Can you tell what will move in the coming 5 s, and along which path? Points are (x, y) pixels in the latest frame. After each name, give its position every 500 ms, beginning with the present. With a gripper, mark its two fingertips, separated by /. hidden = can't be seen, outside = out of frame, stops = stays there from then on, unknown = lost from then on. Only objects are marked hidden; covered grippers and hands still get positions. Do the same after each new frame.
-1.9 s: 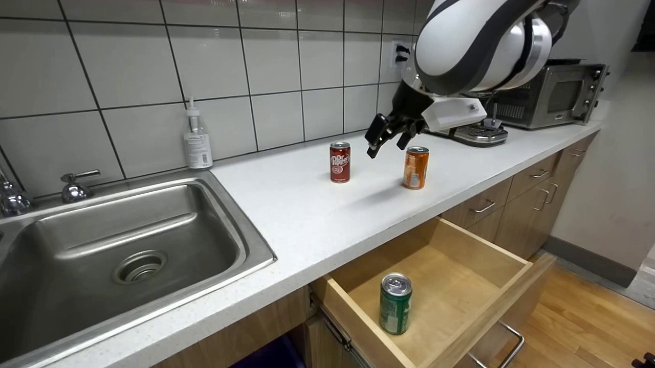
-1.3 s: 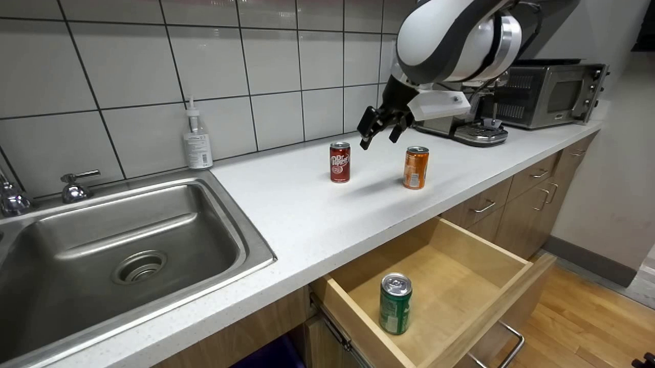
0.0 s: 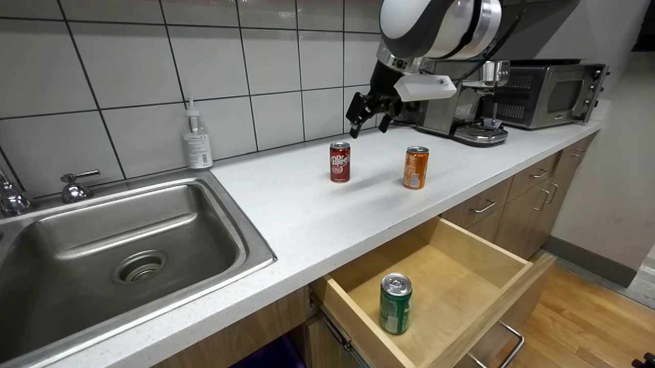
red Dr Pepper can: (340, 163) (340, 163) (340, 163) (340, 163) (340, 163) (340, 163) (340, 163) (340, 163) (340, 160) (340, 151) (345, 149)
gripper: (381, 130)/(355, 137) (381, 132)/(355, 139) (375, 144)/(351, 151) (364, 144)/(339, 151) (359, 142)/(335, 149) (355, 145)/(332, 152) (351, 147)/(331, 153) (348, 149)/(333, 153) (348, 146)/(333, 151) (348, 137)/(332, 141) (353, 134)/(337, 138)

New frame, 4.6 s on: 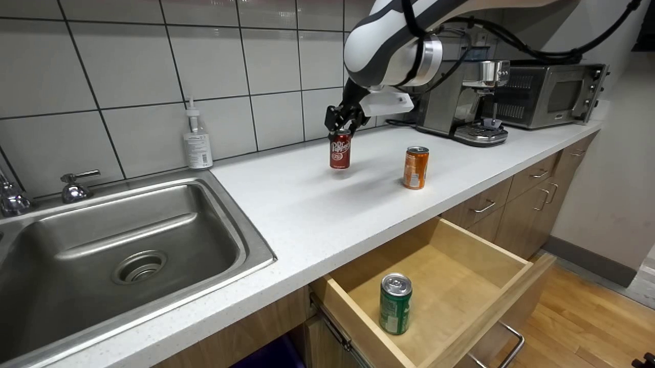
red Dr Pepper can: (340, 149) (346, 149) (352, 151) (359, 153) (368, 163) (380, 173) (392, 183) (408, 190) (420, 197) (429, 207) (436, 216)
gripper: (349, 136)/(333, 140) (354, 134)/(338, 138) (359, 137)/(344, 142) (366, 138)/(351, 144) (375, 148)/(359, 154) (387, 155)/(370, 162) (401, 163)/(382, 171) (418, 169)/(398, 177) (429, 176)/(409, 185) (437, 184)/(417, 194) (445, 193)/(425, 204)

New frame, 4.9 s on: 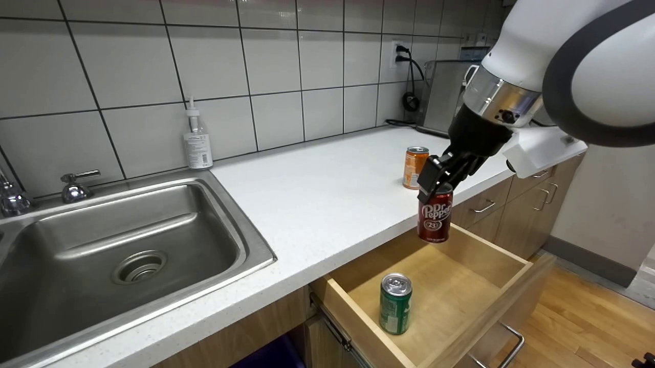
red Dr Pepper can: (435, 214) (440, 221) (442, 226) (443, 228) (440, 237) (438, 247) (435, 257) (435, 263) (436, 269) (435, 277) (434, 283)
gripper: (443, 191)/(423, 201) (448, 198)/(428, 209) (450, 207)/(431, 218) (449, 205)/(431, 217) (446, 214)/(429, 227) (443, 225)/(426, 238) (441, 236)/(424, 249) (441, 240)/(424, 254) (440, 245)/(424, 259) (438, 256)/(422, 270) (440, 258)/(423, 272)

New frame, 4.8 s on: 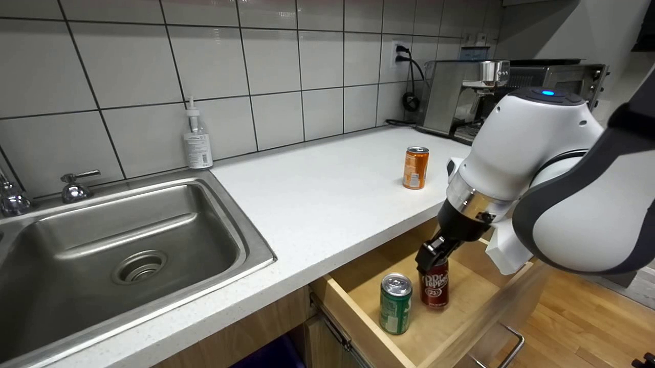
gripper: (439, 257)/(422, 272) (441, 261)/(425, 275) (441, 251)/(417, 273) (436, 238)/(410, 259) (435, 220)/(408, 239) (439, 199)/(409, 213) (444, 178)/(411, 185) (448, 161)/(413, 164) (448, 147)/(414, 149) (441, 144)/(408, 146) (439, 145)/(406, 147)

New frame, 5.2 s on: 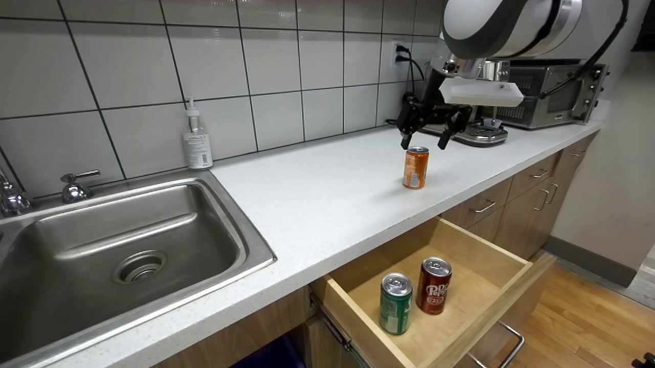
orange soda can: (416, 168) (416, 168) (416, 168) (416, 168) (416, 168) (416, 168) (417, 168) (418, 168) (423, 159) (430, 157) (438, 160)
gripper: (440, 147)/(406, 148) (442, 151)/(406, 151) (439, 150)/(405, 149) (434, 151)/(401, 150) (436, 155)/(403, 154) (438, 157)/(405, 157) (432, 159)/(409, 159) (432, 159)/(409, 159) (437, 151)/(414, 151) (445, 146)/(422, 145) (456, 150)/(431, 149)

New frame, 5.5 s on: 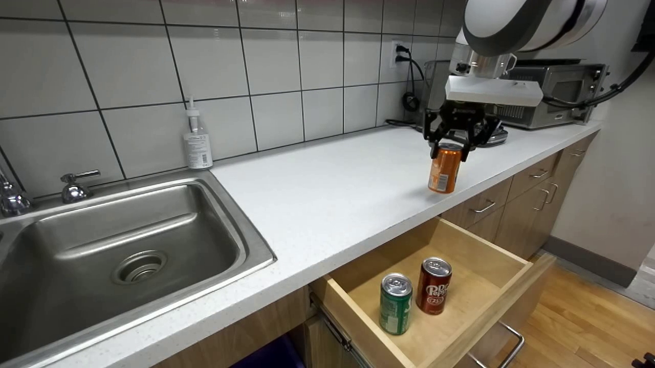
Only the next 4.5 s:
orange soda can: (445, 168) (445, 183) (450, 195) (458, 209) (464, 221) (464, 228) (463, 234) (460, 241) (456, 245) (453, 249)
gripper: (461, 159)/(435, 158) (461, 174)/(433, 172) (468, 186)/(439, 183) (476, 200)/(446, 197) (482, 213)/(452, 211) (484, 221)/(454, 218) (481, 227)/(452, 224) (478, 232)/(449, 229) (473, 238)/(445, 235) (470, 242)/(443, 239)

